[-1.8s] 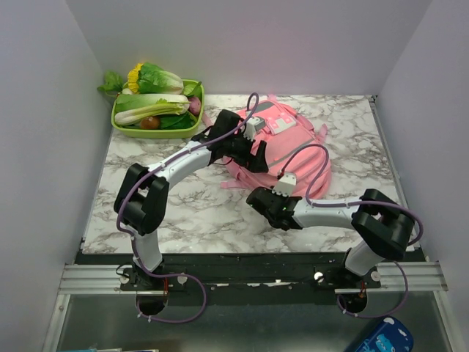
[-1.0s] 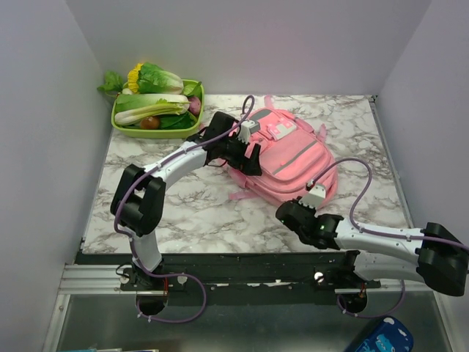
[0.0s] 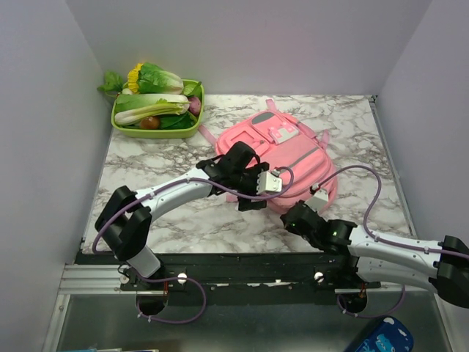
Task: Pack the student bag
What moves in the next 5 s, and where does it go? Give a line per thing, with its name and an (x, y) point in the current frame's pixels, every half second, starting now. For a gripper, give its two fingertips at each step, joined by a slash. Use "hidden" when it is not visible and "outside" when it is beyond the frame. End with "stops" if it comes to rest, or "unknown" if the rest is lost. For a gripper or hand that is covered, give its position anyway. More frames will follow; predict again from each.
pink backpack: (277, 158) (277, 158) (276, 158) (273, 159) (267, 162) (263, 164) (263, 163) (262, 163) (262, 163) (262, 164) (251, 171)
robot's left gripper: (263, 185)/(260, 209) (270, 188)/(267, 204) (270, 193)/(270, 193) (263, 193)/(263, 193) (242, 186)/(242, 186) (229, 189)/(229, 189) (243, 186)/(243, 193) (263, 207)/(262, 214) (267, 206)/(267, 211) (263, 205)/(263, 205) (244, 206)/(244, 206)
robot's right gripper: (284, 217)/(284, 217) (284, 218)/(284, 218) (289, 213)/(289, 213) (294, 217)/(294, 217) (292, 216)/(292, 216) (299, 211)/(299, 211) (287, 213)/(287, 213) (287, 212)/(287, 212) (287, 212)/(287, 212) (290, 208)/(290, 208) (293, 206)/(293, 206)

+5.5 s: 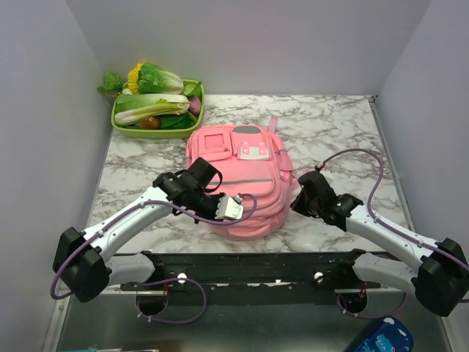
pink backpack: (240, 180) (239, 182) (239, 183) (239, 181) (242, 181) (246, 182) (250, 183) (251, 183) (255, 182) (273, 176) (256, 172)
robot's left gripper: (220, 222)/(220, 222) (227, 200)/(227, 208) (251, 209)/(251, 220) (263, 208)/(263, 212) (274, 207)/(274, 207) (296, 210)/(296, 210) (266, 192)/(267, 200) (276, 182)/(278, 206) (283, 194)/(283, 194) (303, 190)/(303, 190) (259, 193)/(259, 193)
robot's right gripper: (293, 205)/(293, 205) (290, 211)/(290, 211) (283, 208)/(287, 208) (284, 211)/(287, 211) (284, 214)/(285, 214) (279, 225)/(279, 225) (282, 223)/(284, 224) (290, 221)/(297, 223) (295, 219)/(301, 221) (300, 223)/(303, 224) (285, 224)/(293, 224)

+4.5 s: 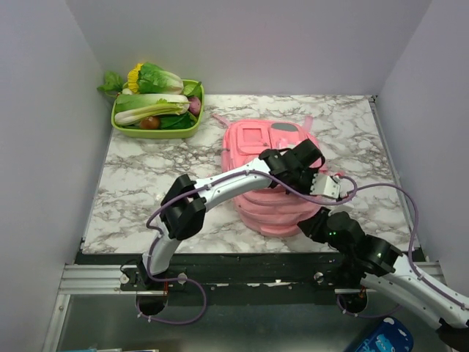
pink backpack: (273, 176) (256, 172) (246, 172) (242, 174) (238, 176) (237, 176) (234, 177) (232, 178) stops
robot's left gripper: (303, 190)/(303, 190) (259, 192)/(259, 192) (262, 179)/(262, 179) (258, 181)/(258, 181) (249, 179)/(249, 179) (249, 180)/(249, 180) (245, 183)/(245, 183) stops
robot's right gripper: (300, 223)/(302, 224) (285, 224)/(293, 223) (272, 218)/(283, 213) (265, 216)/(276, 207) (256, 221)/(264, 214) (256, 218)/(257, 218) (265, 218)/(265, 218) (255, 227)/(262, 221) (243, 226)/(250, 219) (245, 219)/(245, 219) (257, 222)/(257, 222)

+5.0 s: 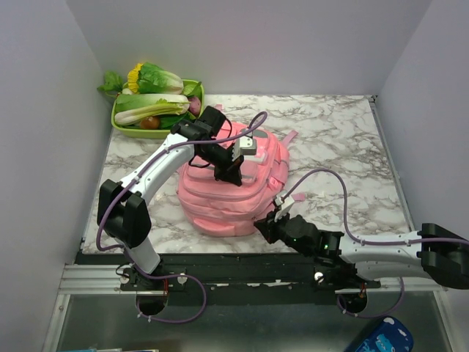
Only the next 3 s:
pink backpack: (231, 180) (228, 182) (227, 184) (238, 186) (252, 187) (264, 187) (264, 186)
robot's left gripper: (242, 184)/(242, 184) (237, 186)/(237, 186) (235, 193)/(235, 193) (241, 193)/(239, 205) (259, 163)/(260, 184) (223, 158)/(234, 174) (196, 149)/(211, 159)
robot's right gripper: (256, 221)/(256, 221) (262, 219)/(262, 219) (273, 208)/(273, 208) (281, 202)/(281, 202) (312, 188)/(320, 192) (303, 182)/(319, 186) (304, 177)/(321, 180)

